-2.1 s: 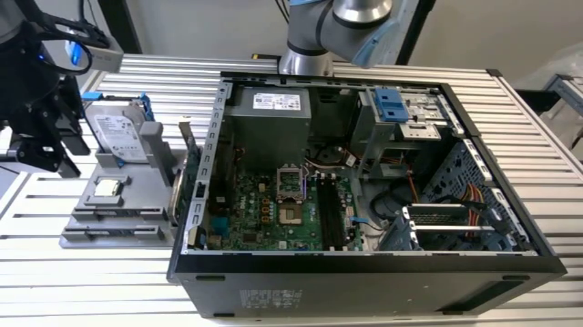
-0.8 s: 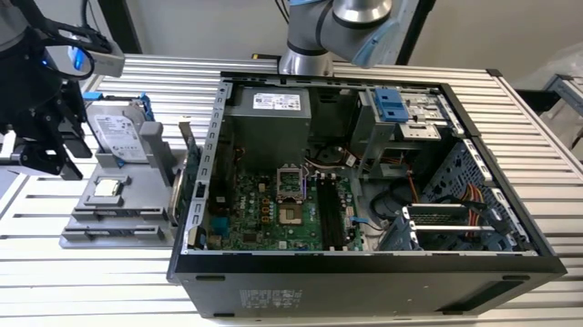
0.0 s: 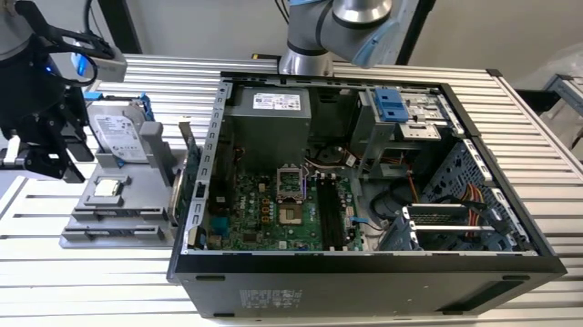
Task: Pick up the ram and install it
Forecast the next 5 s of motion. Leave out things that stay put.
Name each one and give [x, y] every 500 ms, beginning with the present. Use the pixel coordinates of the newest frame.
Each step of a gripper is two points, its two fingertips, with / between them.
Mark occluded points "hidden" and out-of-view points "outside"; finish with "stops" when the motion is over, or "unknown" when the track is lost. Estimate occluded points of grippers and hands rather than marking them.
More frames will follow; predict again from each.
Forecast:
gripper: [87, 139]/[63, 193] [89, 142]/[65, 195] [90, 144]/[67, 197] [92, 147]/[70, 200] [94, 150]/[72, 202] [97, 153]/[75, 205] [99, 156]/[78, 208] [101, 159]/[81, 211] [103, 163]/[83, 215] [104, 166]/[85, 218] [105, 168]/[86, 219]

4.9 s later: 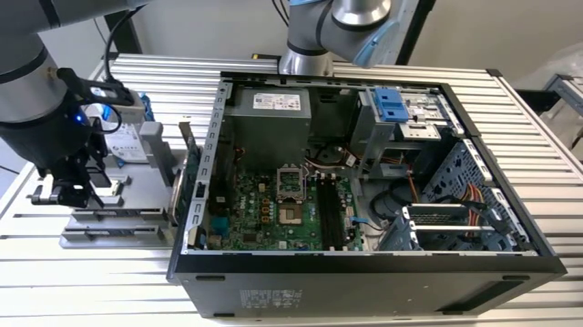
gripper: [105, 168]/[86, 219] [105, 168]/[86, 219] [105, 168]/[86, 220] [106, 169]/[87, 220] [106, 170]/[87, 221] [107, 171]/[88, 222] [108, 173]/[89, 224] [109, 175]/[91, 226] [110, 178]/[92, 229] [111, 181]/[93, 232] [111, 186]/[93, 237]

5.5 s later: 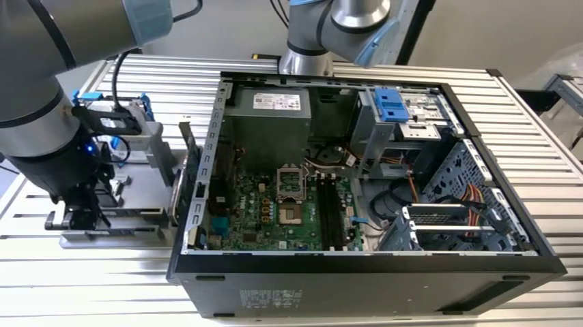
gripper: [112, 189]/[94, 241] [113, 192]/[95, 244] [115, 195]/[97, 246] [116, 197]/[99, 248] [118, 200]/[101, 250] [119, 202]/[103, 252] [121, 204]/[104, 254] [121, 205]/[105, 255] [121, 205]/[105, 255] [121, 205]/[105, 255] [116, 232]/[116, 232]

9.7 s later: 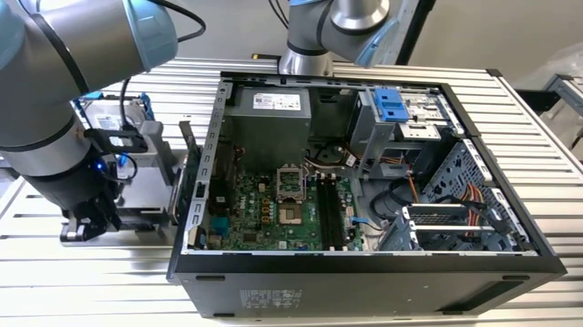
RAM stick: [109, 226] [108, 223] [106, 221] [104, 218] [101, 215] [99, 213] [97, 210] [95, 207] [93, 204] [91, 201] [88, 197]
gripper: [112, 227]/[112, 227] [110, 224]/[110, 224] [108, 221]/[108, 221] [106, 219]/[106, 219] [105, 217]/[105, 217] [102, 214]/[102, 214] [100, 211]/[100, 211] [98, 208]/[98, 208] [96, 206]/[96, 206] [93, 202]/[93, 202] [90, 198]/[90, 198]

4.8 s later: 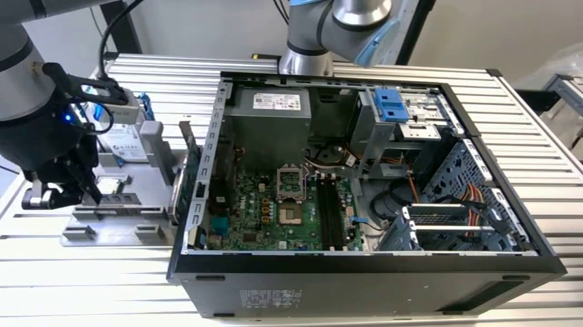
RAM stick: [89, 199] [86, 194] [83, 190] [79, 185] [76, 181] [72, 176] [69, 173] [67, 170] [65, 167] [62, 164] [60, 161]
gripper: [91, 200]/[91, 200] [88, 195]/[88, 195] [85, 191]/[85, 191] [81, 186]/[81, 186] [77, 182]/[77, 182] [74, 178]/[74, 178] [71, 173]/[71, 173] [69, 171]/[69, 171] [67, 168]/[67, 168] [64, 164]/[64, 164] [61, 161]/[61, 161]

